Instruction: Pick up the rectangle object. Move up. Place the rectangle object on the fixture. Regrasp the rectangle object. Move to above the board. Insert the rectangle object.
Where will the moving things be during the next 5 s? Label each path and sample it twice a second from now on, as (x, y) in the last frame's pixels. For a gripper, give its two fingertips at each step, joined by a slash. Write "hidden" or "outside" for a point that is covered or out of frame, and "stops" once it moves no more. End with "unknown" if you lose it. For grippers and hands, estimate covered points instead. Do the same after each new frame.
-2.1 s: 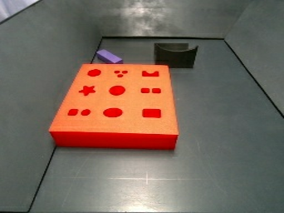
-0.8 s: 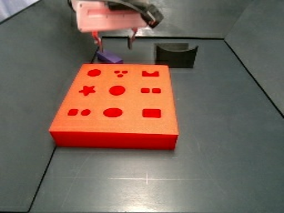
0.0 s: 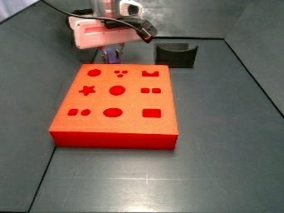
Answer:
purple rectangular block: (112, 56) (112, 56) (111, 55) (111, 50) (111, 39) (108, 21) (108, 4) (118, 2) (133, 2) (148, 2) (162, 2)
gripper: (121, 62)/(107, 65) (118, 62)/(108, 64) (118, 63)/(107, 65) (118, 55)/(107, 57) (117, 43)/(106, 45) (116, 27)/(104, 28) (114, 5)/(101, 6) (126, 4)/(112, 4) (142, 4)/(129, 4) (157, 4)/(143, 5) (170, 5)/(156, 6)

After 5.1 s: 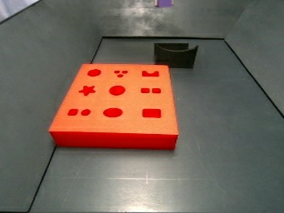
purple rectangular block: (165, 2) (175, 5) (178, 15) (176, 35) (175, 46) (175, 48) stops
gripper: (173, 5)/(159, 6) (185, 5)/(171, 6) (187, 13)/(173, 14) (184, 38)/(172, 38) (183, 51)/(172, 50) (191, 51)/(165, 50) (196, 33)/(168, 33) (201, 12)/(170, 11) (204, 2)/outside (203, 2)/outside (201, 1)/outside

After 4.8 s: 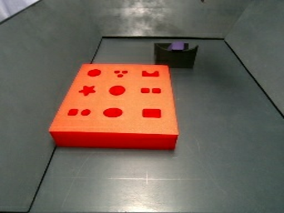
purple rectangular block: (175, 50) (175, 50) (175, 50) (175, 50) (175, 50) (175, 50) (175, 50) (176, 46) (180, 27) (182, 9) (179, 0)
gripper: (202, 2)/outside outside outside outside (194, 7)/(164, 5) (190, 28)/(162, 27) (187, 45)/(161, 45) (181, 46)/(170, 46) (186, 28)/(174, 27) (191, 6)/(177, 6) outside

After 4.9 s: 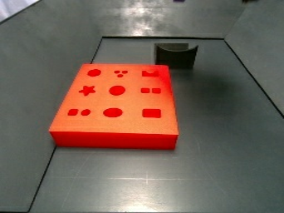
purple rectangular block: (179, 0) hidden hidden hidden hidden (150, 2) (162, 15) (165, 41) (158, 72) (156, 91) (157, 101)
gripper: outside outside outside outside outside outside outside (179, 35)/(155, 34) (172, 70)/(150, 70) (163, 86)/(142, 85) (170, 93)/(150, 93)

